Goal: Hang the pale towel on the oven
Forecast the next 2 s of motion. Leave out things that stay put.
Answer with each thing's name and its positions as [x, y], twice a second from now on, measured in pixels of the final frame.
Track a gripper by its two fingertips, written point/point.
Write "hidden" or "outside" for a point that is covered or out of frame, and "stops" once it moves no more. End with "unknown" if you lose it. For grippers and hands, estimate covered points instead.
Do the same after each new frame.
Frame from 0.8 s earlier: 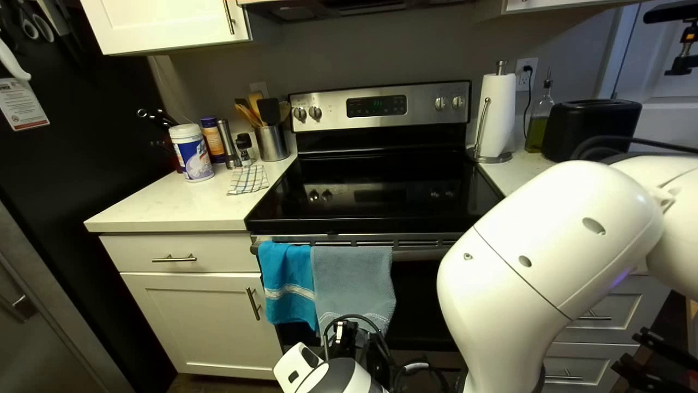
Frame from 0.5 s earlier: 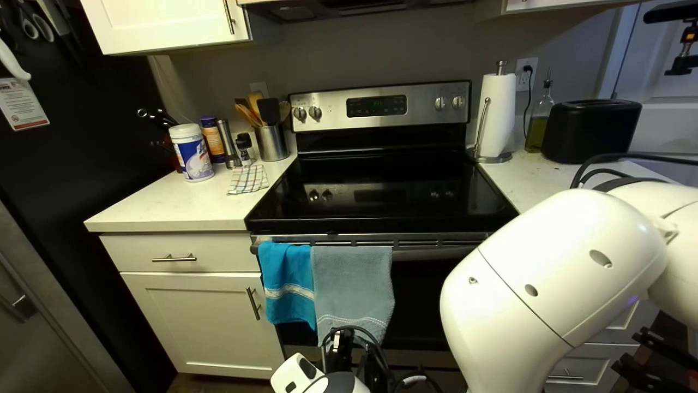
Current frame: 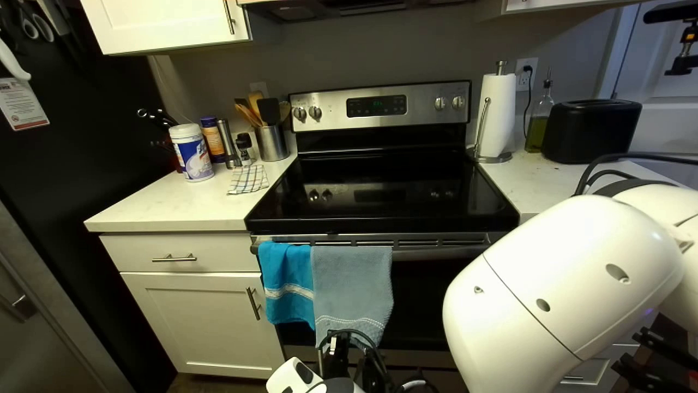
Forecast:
gripper: [345, 331]/[345, 332] [346, 330]/[346, 337] [345, 318]/[345, 343] [340, 300]/[338, 336] [334, 293]/[330, 329]

